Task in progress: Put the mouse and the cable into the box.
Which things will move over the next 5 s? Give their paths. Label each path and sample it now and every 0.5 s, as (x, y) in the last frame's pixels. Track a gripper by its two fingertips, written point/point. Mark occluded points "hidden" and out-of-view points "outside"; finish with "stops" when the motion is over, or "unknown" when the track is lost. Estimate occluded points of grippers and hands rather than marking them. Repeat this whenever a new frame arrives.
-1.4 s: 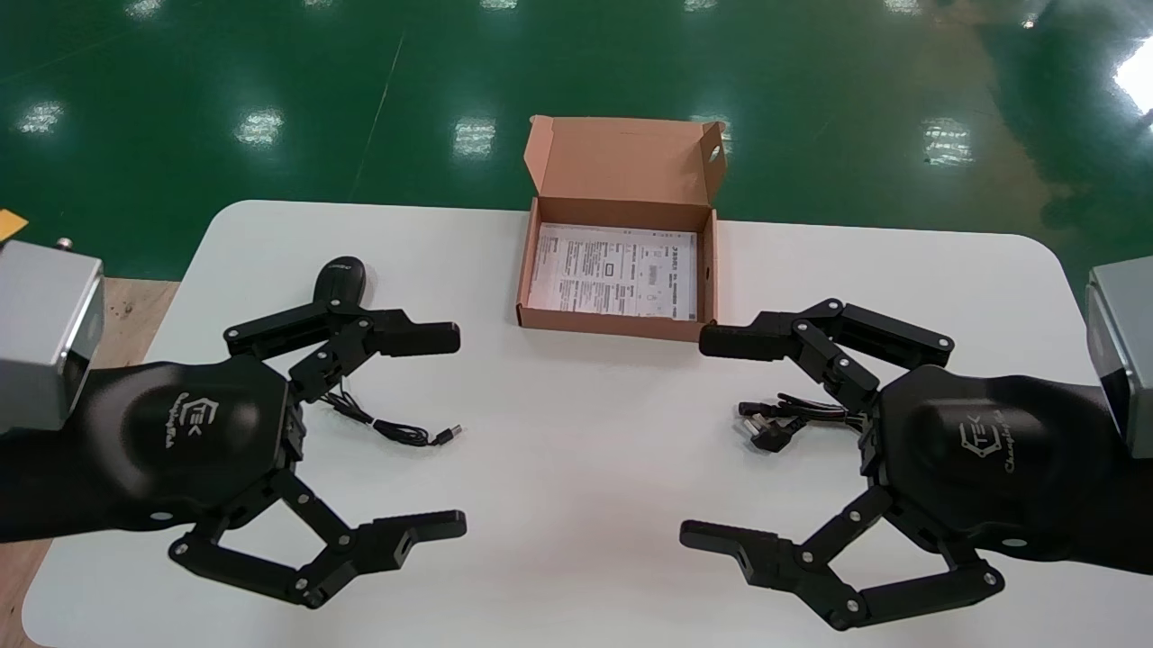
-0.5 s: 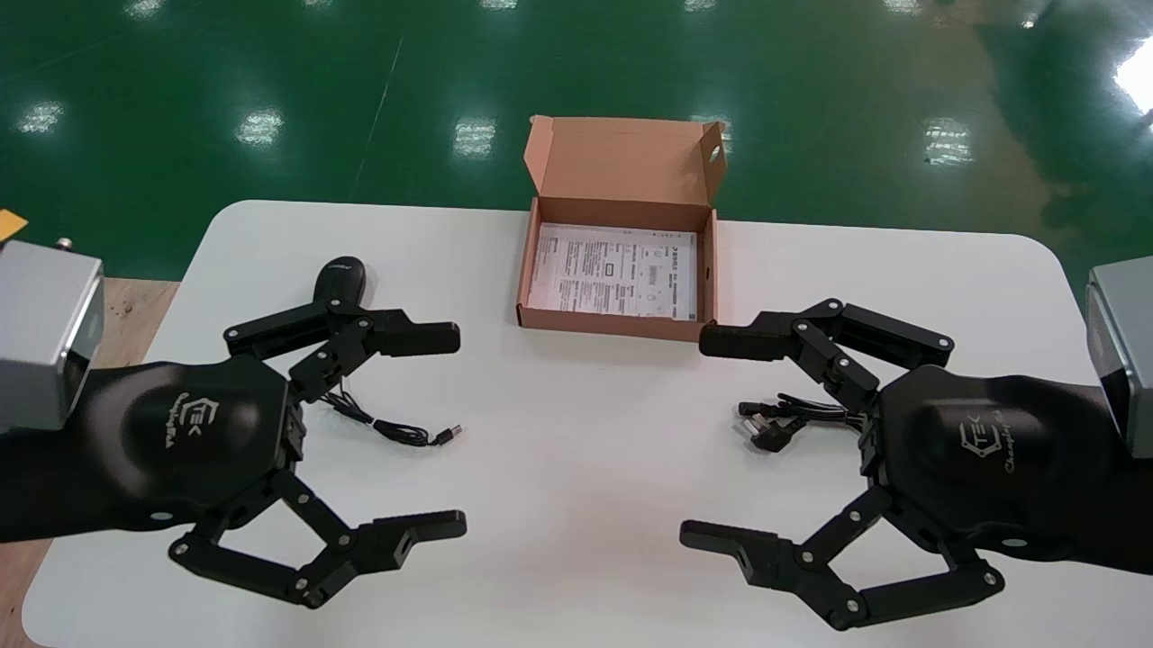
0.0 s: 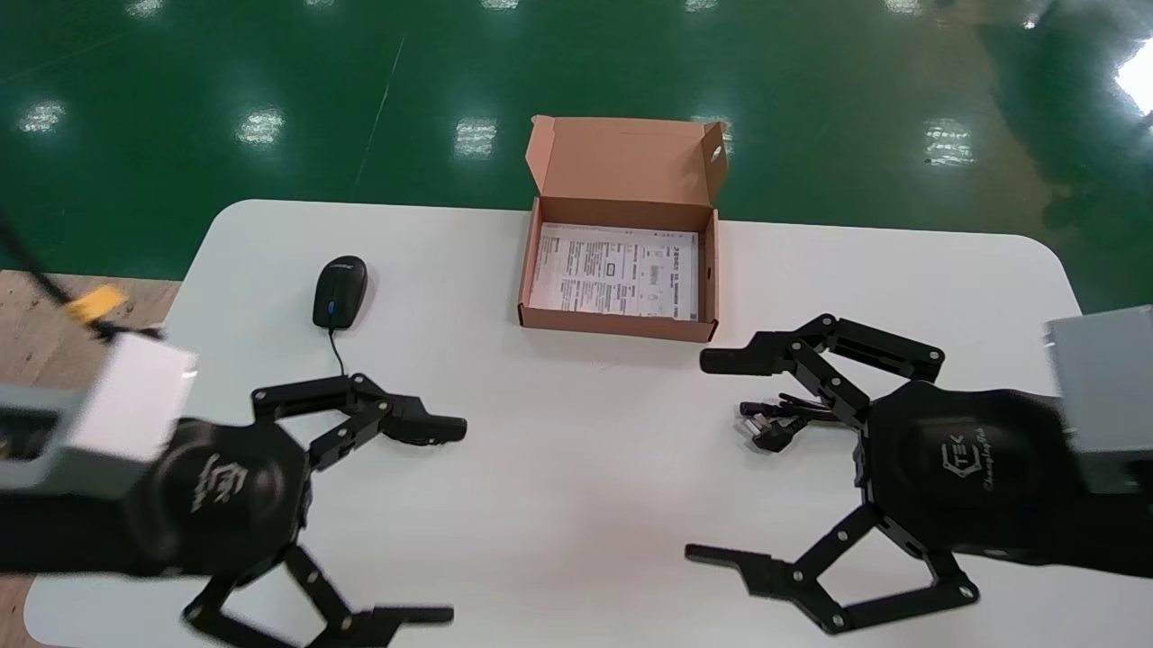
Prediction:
black wired mouse: (339, 293) (339, 293) (339, 293) (339, 293) (339, 293) (339, 293) (338, 295) (331, 295) (407, 119) (418, 17) (435, 35)
bundled black power cable: (818, 421) (818, 421) (818, 421) (818, 421) (818, 421) (818, 421) (816, 415) (807, 361) (690, 217) (618, 222) (603, 262)
robot's left gripper: (449, 550)/(457, 419) (429, 493)/(447, 405) (402, 494)/(421, 419) (378, 470)/(394, 400) (370, 466)/(385, 398) (375, 461)/(388, 404) (383, 448)/(390, 418) (393, 341)/(394, 332) (391, 25)/(390, 16) outside outside
robot's right gripper: (719, 504)/(729, 371) (810, 478)/(801, 386) (838, 466)/(823, 389) (846, 436)/(835, 364) (857, 427)/(848, 359) (852, 422)/(844, 365) (844, 409)/(840, 378) (829, 342)/(828, 331) (727, 196)/(727, 187) (642, 208)/(642, 200) (626, 239)/(626, 231)

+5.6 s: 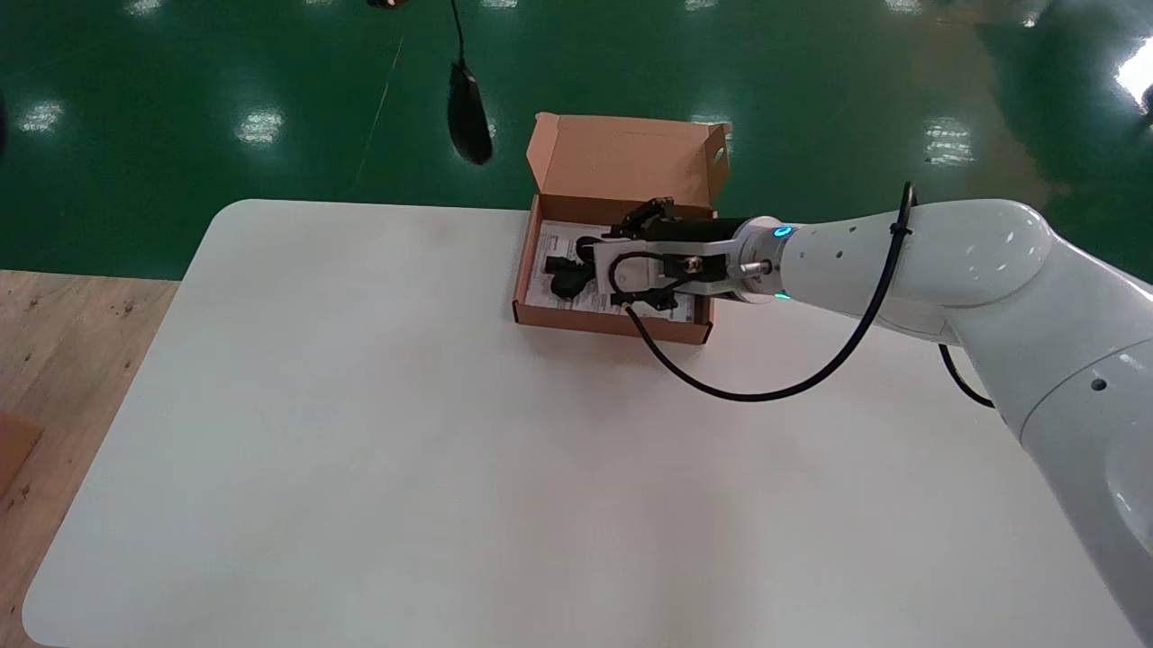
black wired mouse: (468, 115) (632, 160) (624, 222) (603, 235) (593, 239) stops
robot's left gripper: outside (657, 90)/(659, 82) (637, 199)/(636, 193) (606, 245)/(603, 239) (614, 264)/(607, 248) (619, 293)/(597, 252) (584, 322)/(552, 252) (512, 400)/(490, 292) (438, 538)/(439, 381) (439, 534)/(439, 379) (444, 524)/(442, 372)
robot's right gripper: (646, 226)/(646, 211) (821, 136)/(834, 90) (922, 162)/(947, 86) (927, 200)/(951, 119) (884, 212)/(913, 133) (802, 231)/(839, 153) (748, 266)/(788, 183) (717, 357)/(747, 252) (710, 515)/(720, 363) (711, 510)/(721, 360) (711, 499)/(722, 353)

